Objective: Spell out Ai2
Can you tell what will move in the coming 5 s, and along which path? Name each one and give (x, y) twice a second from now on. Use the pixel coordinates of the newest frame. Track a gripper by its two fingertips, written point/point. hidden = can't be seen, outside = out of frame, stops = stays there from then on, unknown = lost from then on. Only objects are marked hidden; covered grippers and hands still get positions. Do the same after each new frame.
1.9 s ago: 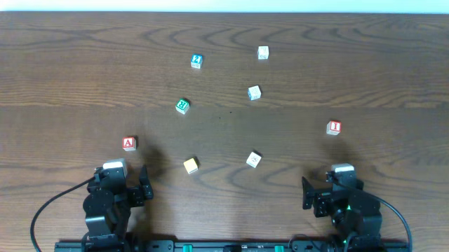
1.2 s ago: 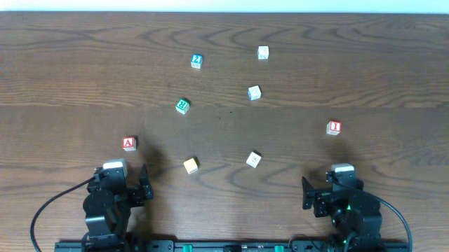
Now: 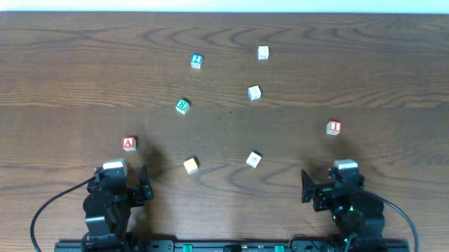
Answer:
robot's right gripper: (303, 171)/(337, 167) (287, 169)/(305, 170) (284, 164)/(299, 151) (294, 112)/(324, 118) (310, 129)/(343, 139) (320, 130)/(351, 140) (320, 129)/(345, 136) (327, 127)/(338, 130) (326, 127)/(334, 129) (270, 74)/(278, 74) (236, 96)/(244, 96)

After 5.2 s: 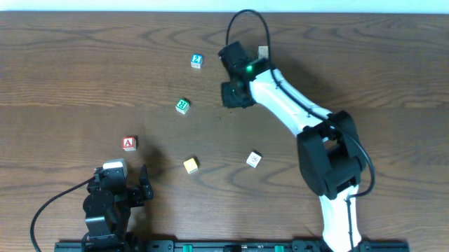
robot's left gripper: (109, 169)/(144, 167) (109, 169)/(144, 167) (109, 169)/(144, 167) (109, 169)/(144, 167) (109, 169)/(144, 167) (109, 169)/(144, 167) (109, 169)/(144, 166) (120, 151)/(152, 150) (103, 107)/(137, 101) (111, 98)/(141, 89) (119, 129)/(152, 123)
robot's right gripper: (230, 103)/(238, 102) (229, 108)/(237, 107) (227, 110)/(234, 109) (229, 113)/(237, 113) (223, 112)/(242, 112) (223, 67)/(249, 66) (253, 111)/(286, 103) (283, 149)/(320, 136) (273, 132)/(315, 122) (292, 100)/(333, 100) (310, 86)/(350, 92)

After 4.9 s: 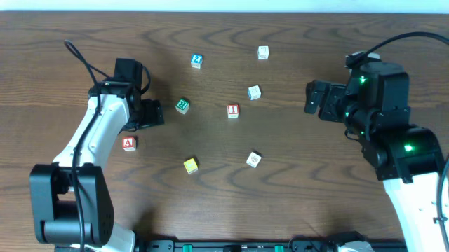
robot's left gripper: (123, 126)/(154, 120) (112, 146)/(144, 139) (112, 145)/(142, 135) (120, 148)/(144, 141) (126, 146)/(139, 143) (127, 141)/(136, 139) (163, 98)/(172, 98) (202, 107)/(210, 108) (208, 107)/(216, 107) (214, 114)/(222, 114) (215, 114)/(224, 114)
robot's right gripper: (309, 86)/(349, 92) (306, 83)/(345, 88) (304, 81)/(343, 87) (305, 76)/(343, 81) (305, 74)/(342, 79) (304, 73)/(342, 78) (307, 71)/(345, 75) (334, 87)/(376, 93) (332, 88)/(373, 94) (331, 88)/(372, 94) (328, 88)/(368, 93)

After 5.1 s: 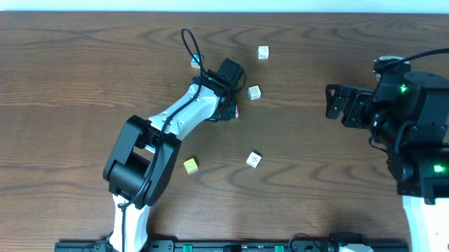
robot's left gripper: (215, 113)/(223, 113) (215, 113)/(223, 113) (211, 113)/(227, 113) (212, 111)/(225, 111) (213, 108)/(226, 109) (213, 107)/(226, 109) (199, 69)/(217, 69) (165, 37)/(189, 37) (182, 51)/(206, 56) (184, 57)/(206, 62) (189, 60)/(204, 64)

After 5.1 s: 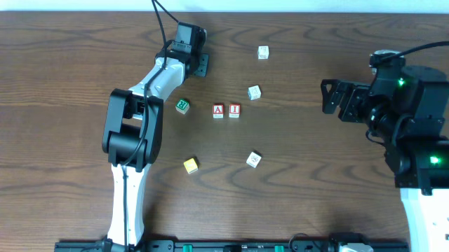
robot's left gripper: (190, 61)/(203, 63) (193, 61)/(200, 63) (198, 58)/(206, 60) (253, 93)/(262, 96) (253, 111)/(261, 112) (250, 110)/(258, 111) (249, 113)/(257, 113) (249, 112)/(257, 113) (245, 109)/(253, 110) stops
robot's right gripper: (323, 83)/(362, 88) (323, 84)/(362, 89) (323, 84)/(362, 87) (342, 126)/(388, 127) (337, 135)/(381, 135) stops

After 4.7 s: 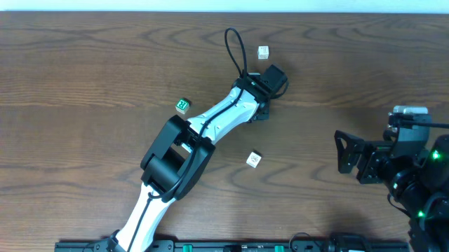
robot's left gripper: (242, 111)/(254, 111) (246, 103)/(258, 104) (236, 97)/(248, 97) (247, 72)/(249, 72) (174, 44)/(175, 43) (190, 91)/(190, 91) (209, 101)/(210, 101) (203, 107)/(203, 107) (205, 107)/(206, 107) (208, 112)/(209, 112) (209, 112)/(209, 112)
robot's right gripper: (337, 133)/(381, 133) (337, 133)/(381, 133) (337, 133)/(381, 133) (353, 128)/(362, 128) (295, 84)/(295, 84) (256, 92)/(256, 92) (260, 99)/(260, 99) (261, 103)/(261, 103) (261, 100)/(261, 100) (256, 105)/(256, 105) (251, 106)/(251, 106)

